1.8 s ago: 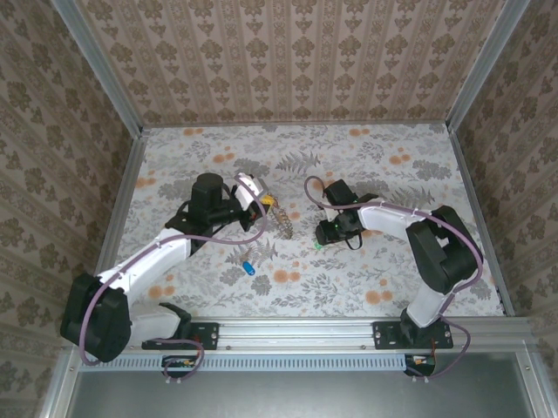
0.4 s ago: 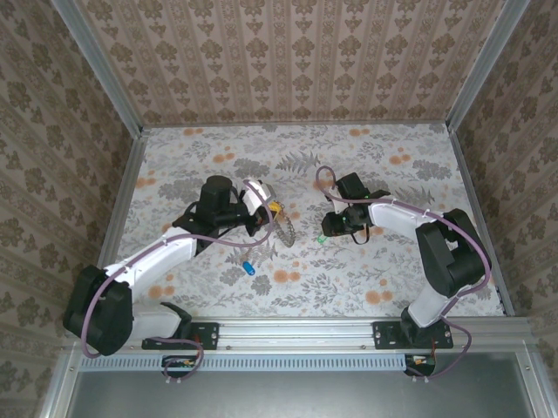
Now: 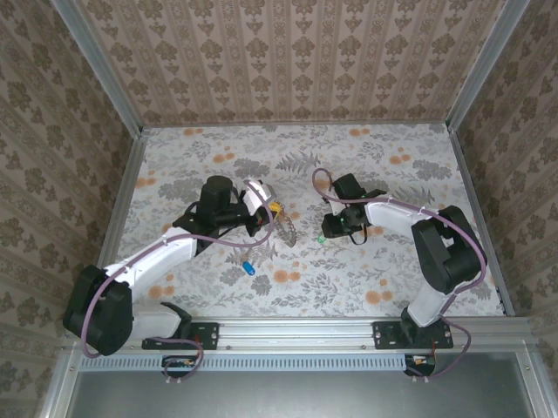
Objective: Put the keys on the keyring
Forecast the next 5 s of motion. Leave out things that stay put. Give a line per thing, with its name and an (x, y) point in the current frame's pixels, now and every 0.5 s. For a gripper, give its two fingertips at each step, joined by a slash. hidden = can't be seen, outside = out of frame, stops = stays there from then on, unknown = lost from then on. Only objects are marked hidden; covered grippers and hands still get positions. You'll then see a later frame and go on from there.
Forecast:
metal keyring disc: (282, 218) (282, 218) (282, 219) (283, 219) (285, 220) (293, 227) (311, 239) (316, 235) (319, 233) stops
key with green tag: (323, 239) (323, 238) (323, 238) (324, 234) (325, 229) (325, 223) hidden hidden hidden hidden hidden
robot's left gripper: (279, 209)/(279, 209) (280, 210)/(280, 210) (280, 210)/(280, 210) (280, 211)/(280, 211) (282, 213)/(282, 213) (290, 218)/(290, 218) (310, 229)/(310, 229) (316, 222)/(316, 222) stops
robot's right gripper: (326, 233)/(331, 232) (329, 233)/(332, 232) (328, 231)/(332, 231) (329, 231)/(330, 231) (331, 219)/(331, 219) (324, 215)/(324, 215) (328, 218)/(328, 218) (322, 225)/(323, 224) (321, 219)/(322, 219) stops

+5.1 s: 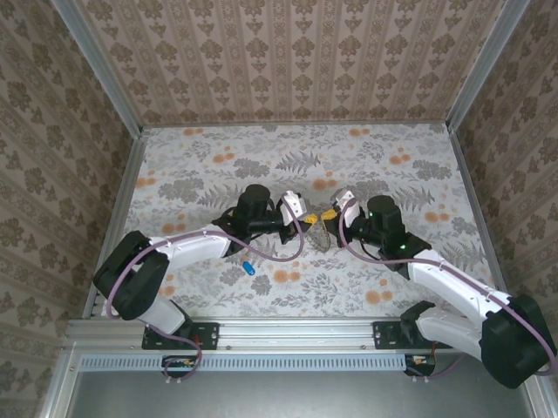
robot's right gripper: (323, 216)/(323, 216) (324, 214)/(324, 213) (324, 216)/(325, 215) (328, 217)/(333, 213) (331, 214)/(337, 208) (326, 225)/(335, 215) (323, 226)/(325, 225) (325, 218)/(326, 218) (328, 217)/(329, 217) (328, 222)/(329, 222) (326, 222)/(327, 222)

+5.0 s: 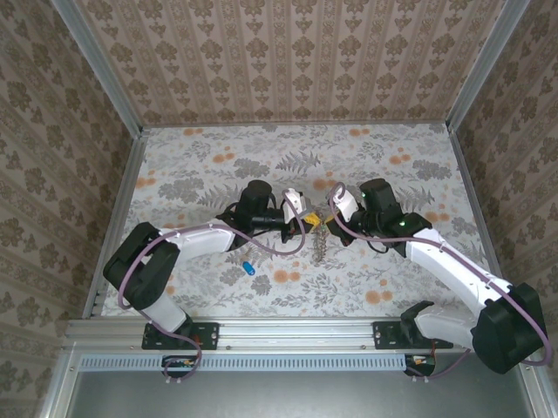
robot's right gripper: (326, 222)/(327, 222) (326, 219)/(327, 219) (327, 221)/(328, 221) (327, 226)/(327, 226) (325, 226)/(328, 222) (335, 223)/(340, 216) (325, 220)/(336, 209) (326, 218)/(330, 214) stops

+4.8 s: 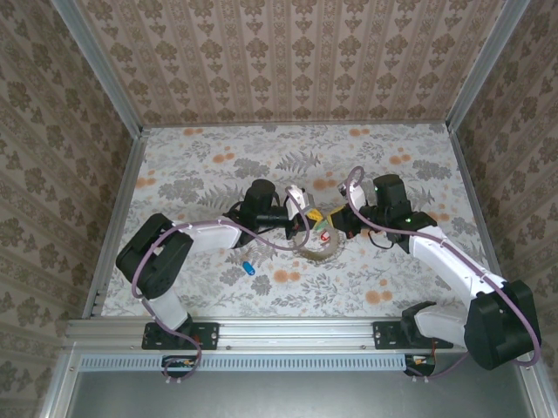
key with green tag: (322, 224) (348, 227) (357, 224) (352, 213) (357, 230) (345, 215) (335, 211) (331, 211) (331, 209) stops
robot's left gripper: (321, 219)/(321, 219) (313, 213)/(315, 217) (299, 203)/(303, 209) (289, 210)/(296, 214) (294, 217)/(301, 220) (301, 215)/(308, 219) (317, 196)/(323, 201) (328, 201)/(330, 206) (332, 203)/(332, 203) (331, 199)/(331, 199) (331, 198)/(331, 198)
robot's right gripper: (328, 216)/(328, 216) (359, 215)/(360, 215) (362, 216)/(368, 216) (349, 206)/(356, 205) (356, 219)/(367, 223) (351, 210)/(351, 211) (337, 206)/(337, 206) (334, 204)/(335, 204) (333, 201)/(334, 201) stops

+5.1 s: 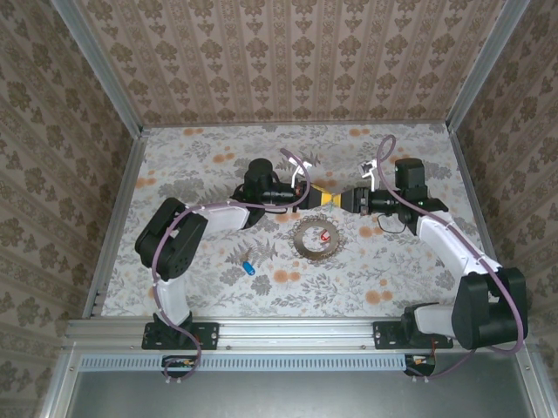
metal keyring disc: (316, 239) (316, 239) (316, 239) (316, 239) (316, 239) (325, 242) (323, 244) (319, 246) (317, 237) (316, 230) (315, 226)
key with green tag: (332, 205) (337, 209) (350, 230) (347, 237) (347, 237) (349, 237) (350, 239) stops
robot's left gripper: (331, 198)/(331, 198) (321, 197)/(325, 202) (292, 190)/(302, 198) (257, 195)/(281, 203) (276, 222)/(295, 223) (298, 246)/(312, 246) (295, 244)/(307, 242) (294, 241)/(306, 239) (283, 230)/(301, 229) (310, 227)/(325, 236) (287, 240)/(305, 237)
robot's right gripper: (333, 200)/(337, 199) (342, 203)/(342, 203) (356, 228)/(359, 229) (364, 220)/(370, 221) (335, 221)/(344, 222) (327, 215)/(336, 215) (330, 228)/(337, 229) (331, 233)/(333, 233) (330, 222)/(330, 222) (331, 213)/(331, 213) (330, 213)/(330, 213)

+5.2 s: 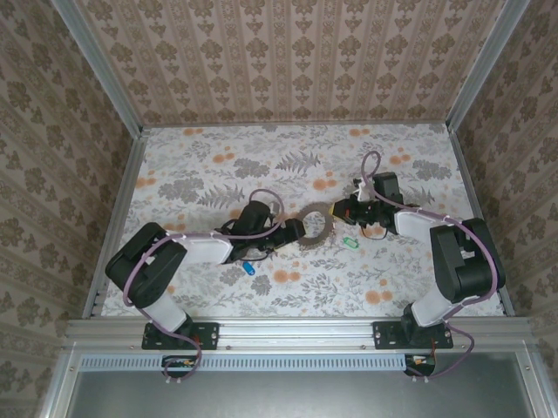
metal keyring disc: (315, 225) (313, 213) (312, 208) (311, 193) (303, 178) stops
key with red tag: (333, 233) (332, 223) (332, 219) (334, 208) (323, 202) (319, 208) stops
robot's left gripper: (286, 240)/(304, 231) (292, 229)/(303, 217) (299, 218)/(304, 210) (298, 195)/(298, 194) (288, 173)/(289, 172) stops
robot's right gripper: (330, 212)/(330, 212) (330, 201)/(330, 202) (330, 199)/(330, 199) (333, 189)/(335, 191) (357, 182)/(365, 181) (329, 207)/(332, 203) (318, 208)/(323, 200) (321, 210)/(327, 203) (318, 210)/(322, 204) (316, 206)/(320, 201) (319, 201)/(319, 201)

